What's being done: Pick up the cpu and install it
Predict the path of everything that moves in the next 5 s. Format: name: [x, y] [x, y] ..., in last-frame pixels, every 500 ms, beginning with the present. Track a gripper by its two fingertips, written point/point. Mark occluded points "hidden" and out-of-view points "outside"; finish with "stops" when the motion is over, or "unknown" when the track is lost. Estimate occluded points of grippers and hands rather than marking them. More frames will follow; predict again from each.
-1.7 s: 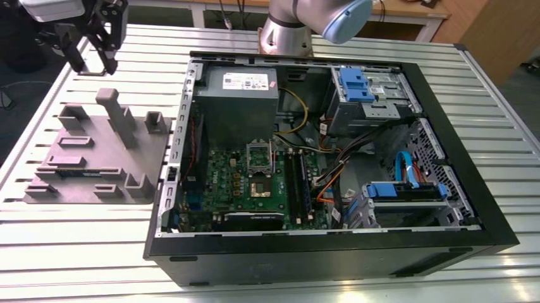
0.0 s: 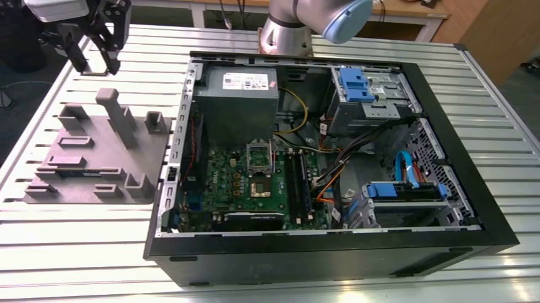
silver square CPU: [94, 67] [95, 67] [96, 67] [97, 67] [100, 67] [104, 67] [106, 67] [107, 67] [108, 68] stops
gripper: [116, 78]/[89, 77] [117, 78]/[90, 77] [118, 78]/[91, 77] [119, 78]/[92, 77] [120, 78]/[93, 77] [124, 78]/[97, 77] [127, 78]/[99, 77] [128, 78]/[101, 77] stops

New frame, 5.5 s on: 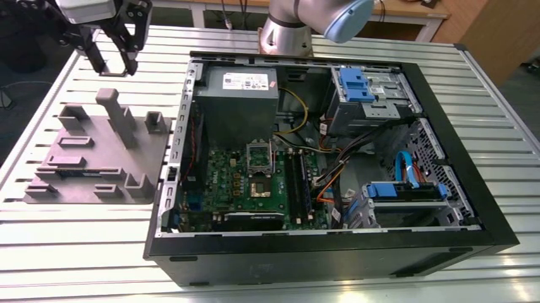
silver square CPU: [114, 68] [115, 68] [116, 68] [117, 68] [118, 68] [119, 68] [121, 68] [122, 68] stops
gripper: [133, 78]/[106, 77] [135, 78]/[108, 77] [135, 78]/[108, 77] [136, 78]/[109, 77] [137, 78]/[110, 77] [138, 78]/[111, 77] [140, 78]/[113, 77] [141, 78]/[114, 77] stops

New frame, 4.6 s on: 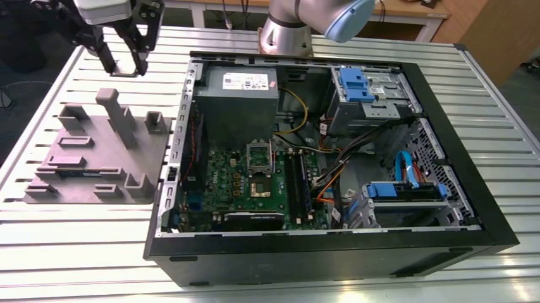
silver square CPU: [125, 68] [126, 68] [127, 68] [128, 68] [129, 68] [130, 68] [132, 68] stops

